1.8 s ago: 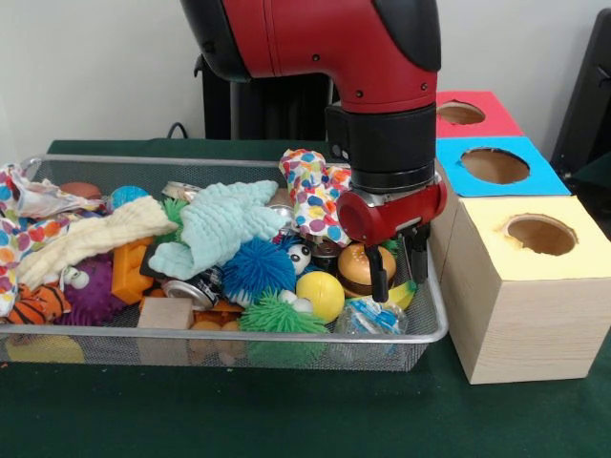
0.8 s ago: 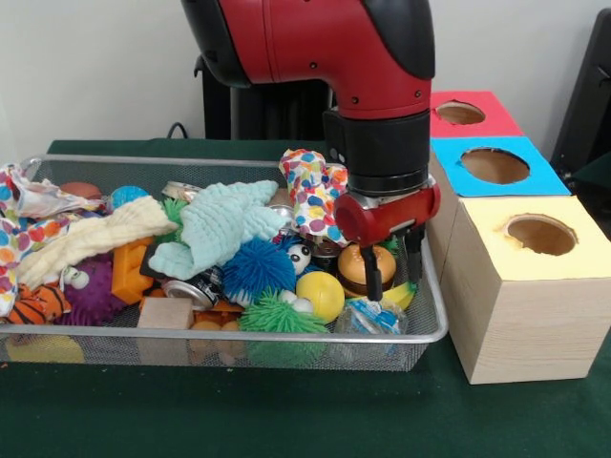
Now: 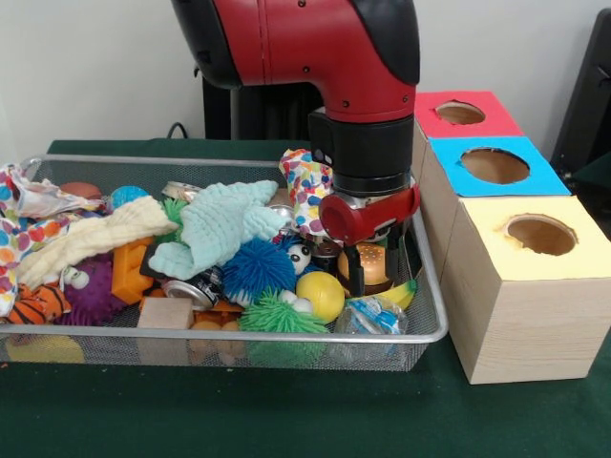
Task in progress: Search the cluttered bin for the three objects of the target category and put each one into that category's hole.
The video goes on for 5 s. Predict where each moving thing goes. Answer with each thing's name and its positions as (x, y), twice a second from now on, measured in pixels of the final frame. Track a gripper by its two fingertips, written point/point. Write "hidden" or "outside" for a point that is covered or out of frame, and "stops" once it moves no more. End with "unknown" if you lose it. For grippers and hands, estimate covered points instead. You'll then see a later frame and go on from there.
gripper: (388, 278)/(364, 293) (385, 270)/(367, 286) (401, 268)/(379, 283) (427, 250)/(397, 263) (419, 242)/(387, 253) (414, 240)/(382, 250) (404, 241)/(372, 251) (398, 247)/(366, 256) (397, 256)/(365, 265) stops

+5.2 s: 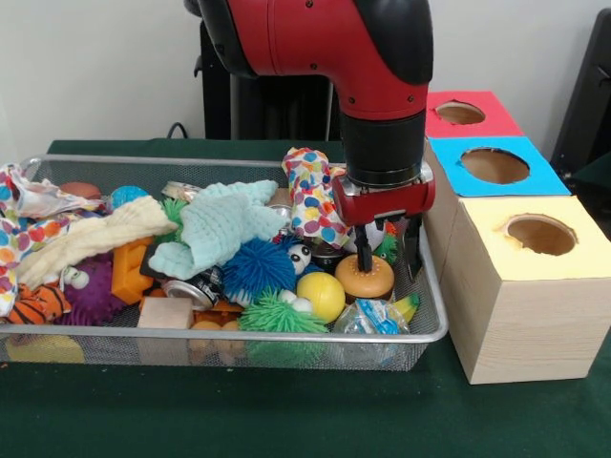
gripper: (403, 261)/(369, 269) (410, 294)/(375, 302) (407, 312)/(370, 320) (375, 334)/(336, 341) (390, 328)/(351, 335) (396, 330)/(358, 338) (398, 332)/(361, 340) (400, 330)/(363, 338) (399, 318)/(363, 326) stops

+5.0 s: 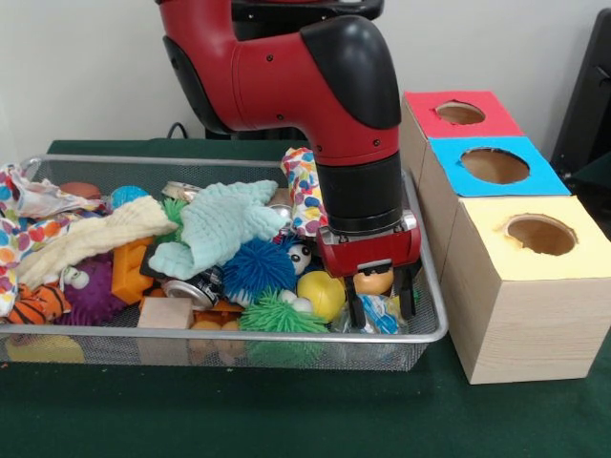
gripper: (400, 317)/(364, 325) (405, 316)/(369, 325) (405, 316)/(369, 324) (404, 315)/(369, 324) (404, 316)/(369, 324) (404, 316)/(368, 324) (401, 321)/(366, 329) (398, 324)/(362, 331) (402, 323)/(366, 331) (402, 317)/(368, 326) (406, 297)/(377, 310)

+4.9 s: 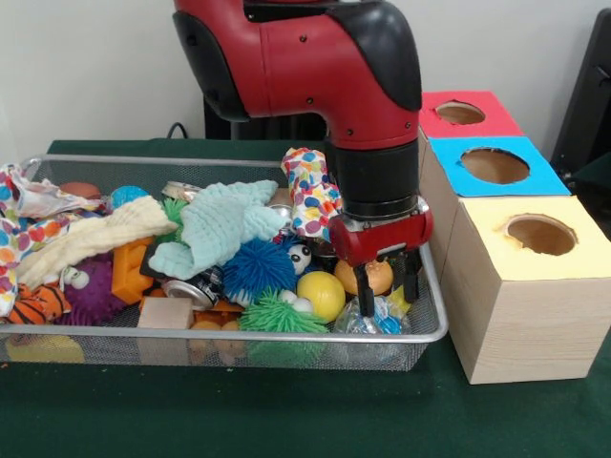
gripper: (405, 300)/(375, 312) (413, 285)/(386, 299) (427, 282)/(404, 298) (468, 260)/(480, 279) (468, 260)/(498, 272) (462, 250)/(491, 261) (455, 239)/(485, 247) (468, 231)/(499, 237) (454, 231)/(484, 237) (430, 227)/(459, 233) (417, 226)/(446, 231)

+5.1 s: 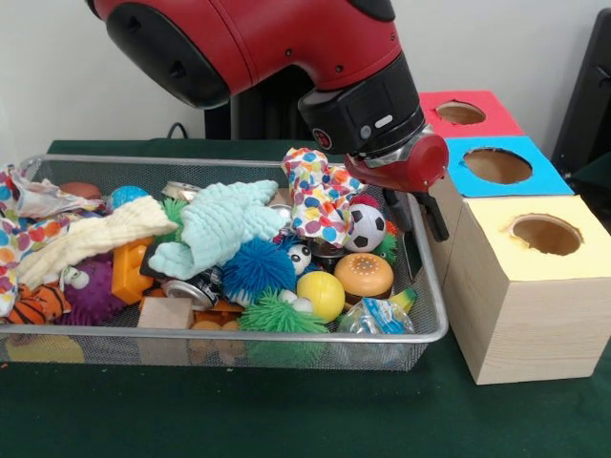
polka-dot cloth: (321, 196) (321, 196) (321, 196) (321, 196) (321, 196) (321, 196) (321, 196) (321, 200) (324, 214) (324, 222) (324, 223)
gripper: (418, 226)/(446, 231) (415, 224)/(444, 230) (400, 223)/(428, 229) (394, 224)/(422, 230) (399, 223)/(427, 229) (386, 220)/(414, 226) (361, 218)/(388, 225) (357, 222)/(383, 230) (369, 240)/(394, 249) (380, 251)/(404, 261) (382, 257)/(406, 267)

